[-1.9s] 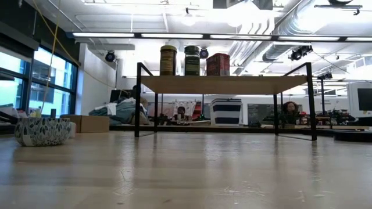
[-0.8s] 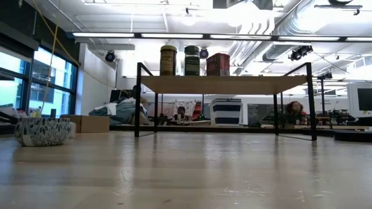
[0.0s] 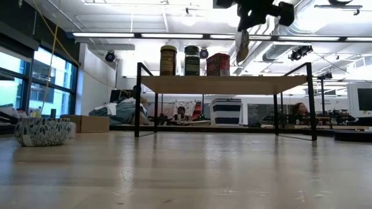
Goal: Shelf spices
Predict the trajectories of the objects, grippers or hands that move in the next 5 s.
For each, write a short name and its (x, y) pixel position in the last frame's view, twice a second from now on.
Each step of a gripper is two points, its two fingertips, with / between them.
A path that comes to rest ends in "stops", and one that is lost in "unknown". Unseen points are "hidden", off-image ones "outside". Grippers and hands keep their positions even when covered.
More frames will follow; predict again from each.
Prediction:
brown spice pouch: (242, 43) (240, 57) stops
robot's left gripper: outside outside outside outside outside outside (114, 8)/(114, 8) (112, 29)/(112, 29) (117, 44)/(117, 44) (121, 52)/(121, 52) (118, 69)/(118, 69)
robot's right gripper: (240, 28)/(240, 28) (237, 44)/(237, 44) (234, 50)/(240, 49) (235, 41)/(242, 41) (238, 16)/(244, 16) outside outside outside outside (241, 42)/(241, 42) (248, 57)/(248, 57)

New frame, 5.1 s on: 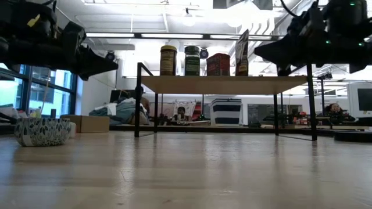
robot's left gripper: (119, 66)/(119, 66) (118, 75)/(118, 75) (117, 80)/(117, 80) (113, 77)/(113, 77) (107, 57)/(107, 57) (103, 50)/(103, 50) (103, 63)/(103, 63) stops
robot's right gripper: (251, 56)/(251, 56) (261, 70)/(261, 70) (265, 78)/(265, 78) (271, 75)/(271, 75) (282, 56)/(282, 56) (289, 32)/(289, 32) (290, 33)/(290, 33) (289, 39)/(289, 39) (299, 45)/(299, 45) (296, 48)/(296, 48) (295, 48)/(295, 48)

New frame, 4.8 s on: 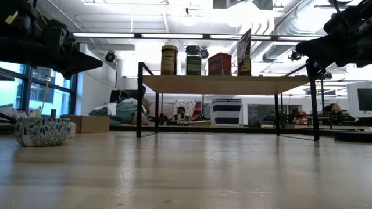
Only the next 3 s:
robot's left gripper: (103, 64)/(103, 64) (99, 56)/(99, 56) (90, 48)/(90, 48) stops

